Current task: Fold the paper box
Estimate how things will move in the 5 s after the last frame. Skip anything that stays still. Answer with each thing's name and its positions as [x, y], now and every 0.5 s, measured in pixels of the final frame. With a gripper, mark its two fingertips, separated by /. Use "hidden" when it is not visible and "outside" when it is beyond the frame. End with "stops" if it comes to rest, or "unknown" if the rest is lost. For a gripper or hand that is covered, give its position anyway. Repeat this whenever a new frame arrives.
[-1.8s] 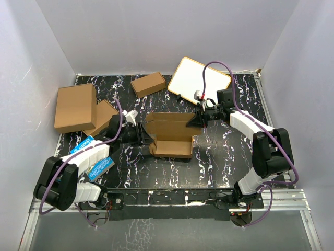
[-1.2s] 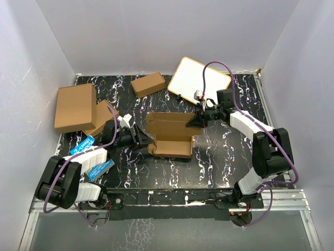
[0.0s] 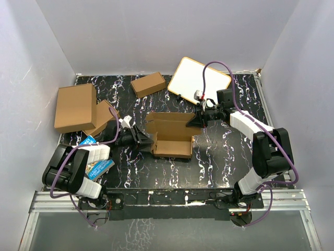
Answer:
brown cardboard box with hinged lid: [173, 134] [173, 134] [173, 134] [173, 134] [173, 134] [173, 133] [172, 130] [170, 129] [166, 131] stops
robot's left gripper: [151, 144]/[153, 141] [153, 148]/[157, 145] [155, 147]/[160, 146] [153, 146]/[154, 146] [150, 145]/[154, 144] [149, 141]/[156, 141] [143, 139]/[160, 141] [139, 128]/[155, 131] [134, 119]/[148, 119] [131, 119]/[145, 117] [134, 121]/[146, 117]
robot's right gripper: [186, 124]/[186, 124] [186, 124]/[186, 124] [186, 124]/[186, 124] [185, 125]/[185, 124] [186, 126]/[186, 125] [186, 126]/[186, 125] [185, 124]/[186, 124] [186, 125]/[187, 124] [176, 127]/[178, 117] [197, 122]/[203, 110] [196, 141]/[203, 132]

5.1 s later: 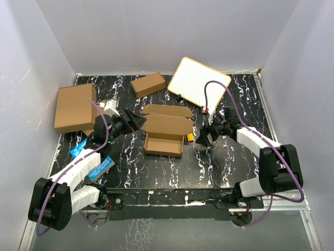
small yellow block: [190, 136] hidden hidden hidden [199, 129] [204, 127] [202, 125] [182, 129] [176, 135] [174, 140] [172, 145]
robot's right gripper: [195, 141]/[203, 132] [187, 143]/[196, 134] [186, 139]/[195, 133] [189, 136]/[193, 133] [202, 133]/[206, 130] [209, 133]/[213, 130] [205, 130]/[207, 126] [186, 134]/[186, 129] [182, 136]/[183, 131] [177, 140]/[178, 135] [172, 146]/[174, 137]

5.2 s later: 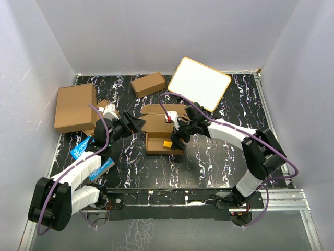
brown cardboard box with hinged lid: [166, 128] [166, 128] [166, 128] [166, 128] [166, 128] [166, 128] [166, 128] [166, 131] [171, 134] [174, 134] [175, 134]
small yellow block: [172, 145] [172, 145] [172, 145] [172, 145] [172, 145] [172, 145] [172, 145] [173, 147] [179, 150] [181, 149] [182, 149]
robot's left gripper: [134, 125]/[145, 120] [132, 124]/[145, 121] [129, 119]/[145, 120] [124, 117]/[137, 115] [126, 116]/[138, 114] [136, 119]/[142, 117] [145, 119]/[147, 119] [147, 122]/[147, 122] [153, 127]/[153, 127] [155, 125]/[155, 126] [156, 126]/[156, 127]
robot's right gripper: [171, 148]/[174, 135] [183, 140]/[183, 129] [191, 134]/[191, 123] [192, 133]/[192, 122] [192, 132]/[192, 122] [192, 132]/[192, 122] [192, 132]/[192, 122] [193, 128]/[195, 119] [196, 126]/[201, 120] [196, 126]/[199, 123] [197, 125]/[197, 124]

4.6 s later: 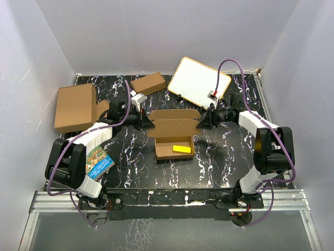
brown cardboard box with hinged lid: [174, 133] [175, 134] [176, 134] [177, 133] [178, 132] [176, 123] [175, 116] [175, 116] [175, 115] [176, 117] [177, 120]
small yellow block: [182, 149] [182, 149] [183, 149] [184, 148] [186, 146] [186, 136] [183, 129] [181, 127] [179, 126] [178, 123] hidden
robot's left gripper: [155, 126]/[155, 126] [156, 126]/[156, 126] [154, 125]/[156, 126] [155, 125]/[155, 125] [156, 124]/[157, 124] [155, 117]/[156, 118] [155, 112]/[155, 112] [158, 113]/[159, 113] [155, 111]/[156, 111] [155, 113]/[156, 113] [156, 119]/[157, 119]
robot's right gripper: [196, 126]/[198, 123] [197, 125]/[197, 125] [198, 124]/[198, 123] [198, 124]/[199, 123] [199, 122]/[199, 121] [195, 113]/[195, 113] [191, 107]/[192, 107] [193, 109]/[194, 109] [188, 108]/[189, 107] [188, 110]/[189, 110] [189, 116]/[190, 116]

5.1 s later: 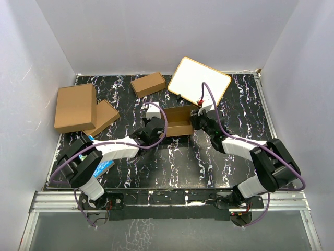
brown cardboard box with hinged lid: [177, 121] [176, 123] [174, 124] [174, 127] [174, 131] [174, 134] stops
robot's left gripper: [157, 120]/[157, 120] [156, 123]/[158, 123] [152, 123]/[163, 124] [151, 125]/[163, 127] [145, 126]/[163, 130] [154, 105]/[167, 108] [170, 81]/[186, 74] [183, 67]/[199, 56] [172, 79]/[190, 76] [150, 88]/[166, 92] [155, 102]/[167, 107]
robot's right gripper: [189, 117]/[191, 117] [189, 119]/[190, 119] [187, 121]/[188, 120] [186, 122]/[187, 121] stops

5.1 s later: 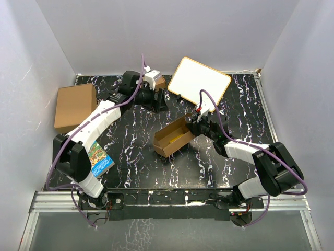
brown cardboard box with hinged lid: [174, 135] [174, 136] [174, 136] [174, 136] [174, 136] [174, 136] [174, 137] [173, 139] [171, 140] [169, 141] [168, 142]
robot's left gripper: [159, 105]/[169, 109] [169, 117]/[178, 122] [171, 123]/[176, 127] [171, 126]/[172, 126] [172, 126]/[173, 127] [172, 127]/[173, 127] [173, 128]/[174, 128] [177, 133]/[178, 133] [178, 136]/[178, 137] [176, 139]/[176, 140] [171, 141]/[178, 145]
robot's right gripper: [186, 124]/[187, 123] [186, 124]/[187, 123] [186, 124]/[187, 123] [185, 125]/[187, 124] [188, 126]/[192, 122] [197, 127]/[198, 124] [189, 158]/[189, 156] [182, 141]/[182, 139] [189, 144]/[189, 141] [196, 142]/[196, 139] [196, 139]/[196, 134]

